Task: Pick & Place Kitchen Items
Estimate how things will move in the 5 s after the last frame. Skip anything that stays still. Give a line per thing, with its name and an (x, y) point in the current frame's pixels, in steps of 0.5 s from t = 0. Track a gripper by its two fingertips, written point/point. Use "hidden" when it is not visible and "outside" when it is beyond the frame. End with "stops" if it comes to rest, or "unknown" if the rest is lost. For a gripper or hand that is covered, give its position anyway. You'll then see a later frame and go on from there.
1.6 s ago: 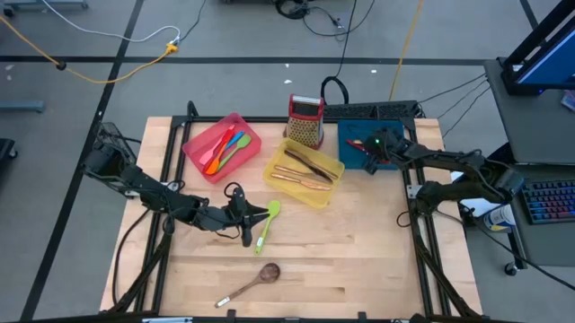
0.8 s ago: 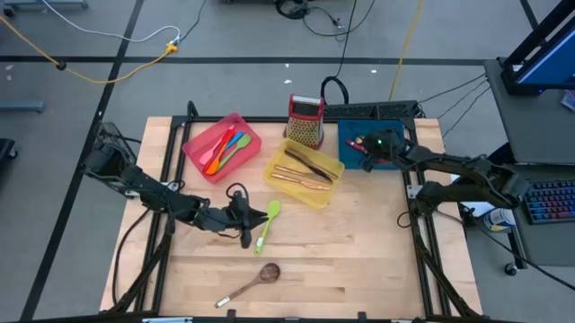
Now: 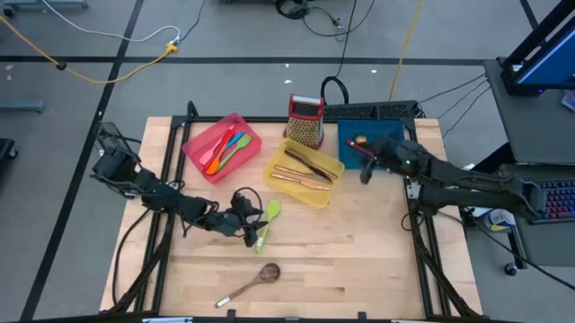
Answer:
lime green spoon: (268, 224) (268, 224) (269, 224) (277, 224) (286, 223) (294, 221) (298, 220) (299, 220) (305, 217) (324, 188) (348, 154)
robot's left gripper: (264, 213)/(268, 223) (265, 219)/(270, 230) (268, 219)/(272, 226) (279, 224)/(280, 226) (291, 222)/(292, 224) (297, 221)/(298, 223) (297, 220)/(298, 223) (296, 219)/(298, 226) (293, 219)/(296, 227) stops
robot's right gripper: (350, 150)/(354, 143) (340, 170)/(342, 161) (334, 180)/(335, 171) (324, 206)/(324, 198) (313, 218)/(314, 211) (308, 216)/(309, 210) (308, 211)/(309, 210) (309, 212)/(309, 211) (317, 213)/(317, 213) (342, 184)/(343, 183) (367, 153)/(368, 153)

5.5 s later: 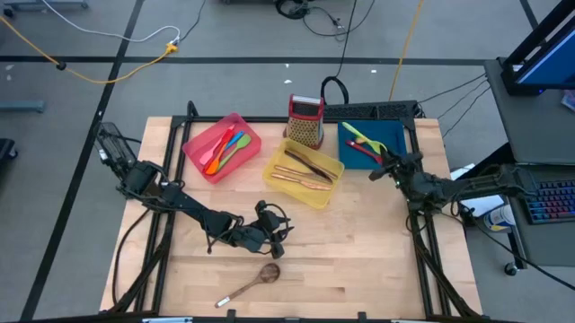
lime green spoon: (366, 140) (363, 147) (359, 153) stops
large dark wooden spoon: (253, 283) (253, 283) (253, 283) (253, 283) (253, 283) (253, 283) (253, 283) (253, 283) (254, 283) (259, 278) (281, 249)
robot's left gripper: (291, 220)/(294, 227) (291, 220)/(294, 227) (291, 218)/(294, 225) (291, 218)/(294, 225) (293, 232)/(294, 239) (288, 254)/(288, 262) (268, 265)/(268, 273) (253, 279)/(254, 287) (250, 283)/(251, 290) (254, 277)/(254, 279) (282, 245)/(282, 247)
robot's right gripper: (381, 145)/(382, 145) (378, 152)/(379, 152) (375, 156)/(376, 156) (375, 156)/(379, 155) (374, 153)/(382, 150) (374, 153)/(383, 149) (366, 148)/(374, 144) (350, 172)/(354, 164) (346, 186)/(349, 178) (345, 187)/(348, 179) (341, 196)/(343, 189)

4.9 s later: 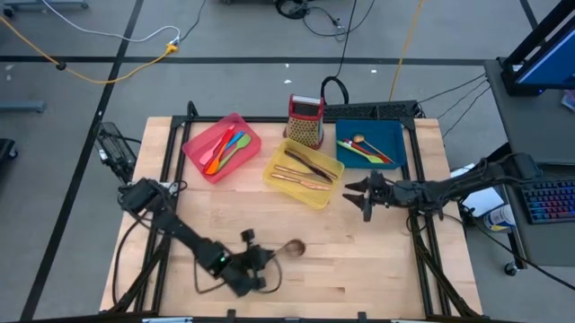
large dark wooden spoon: (277, 255) (297, 225) (309, 205) (310, 198) (312, 192) (314, 188) (315, 186) (315, 186) (315, 185) (316, 180) (324, 164)
robot's left gripper: (274, 252)/(274, 254) (300, 213)/(300, 215) (308, 199)/(308, 201) (304, 191)/(305, 193) (309, 189)/(310, 191) (311, 188)/(312, 190) (312, 183)/(313, 186) (313, 185)/(314, 188) (311, 187)/(313, 190) (308, 180)/(312, 191) (299, 180)/(304, 190)
robot's right gripper: (342, 194)/(344, 186) (339, 201)/(341, 194) (336, 200)/(338, 193) (336, 199)/(338, 192) (336, 189)/(338, 182) (336, 181)/(338, 175) (338, 176)/(338, 176) (338, 177)/(338, 177) (338, 177)/(338, 177) (340, 171)/(341, 170) (348, 158)/(349, 158)

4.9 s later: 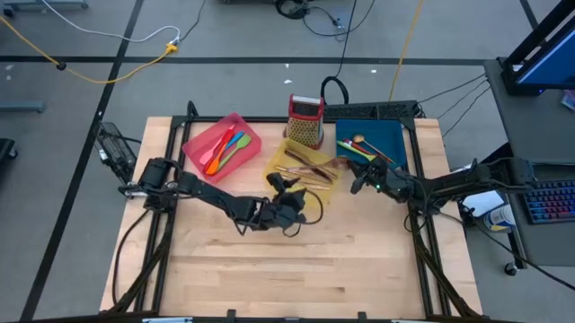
large dark wooden spoon: (321, 166) (337, 155) (354, 147) (370, 139) (367, 146) (365, 147) (365, 145) stops
robot's left gripper: (300, 176)/(306, 186) (292, 186)/(297, 197) (290, 186)/(295, 196) (290, 187)/(296, 197) (290, 188)/(296, 198) (293, 188)/(299, 198) (294, 188)/(300, 199) (295, 192)/(301, 203) (268, 191)/(269, 191) (225, 180)/(225, 181) (227, 216)/(227, 216)
robot's right gripper: (347, 161)/(347, 161) (360, 153)/(361, 153) (378, 146)/(379, 145) (393, 141)/(394, 141) (391, 147)/(392, 147) (387, 150)/(388, 150) (385, 149)/(391, 148) (363, 151)/(368, 148) (355, 170)/(355, 169) (352, 186)/(352, 186) (352, 187)/(352, 187)

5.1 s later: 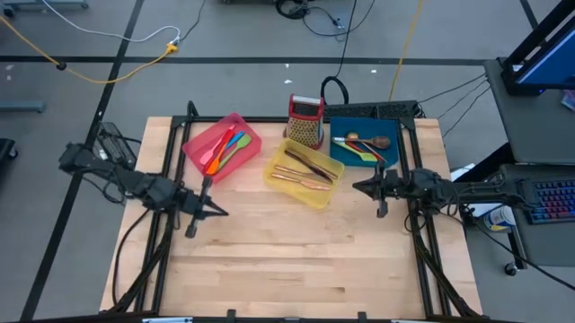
robot's left gripper: (229, 216)/(228, 216) (227, 197)/(226, 198) (226, 194)/(226, 195) (227, 194)/(227, 194) (228, 189)/(228, 191) stops

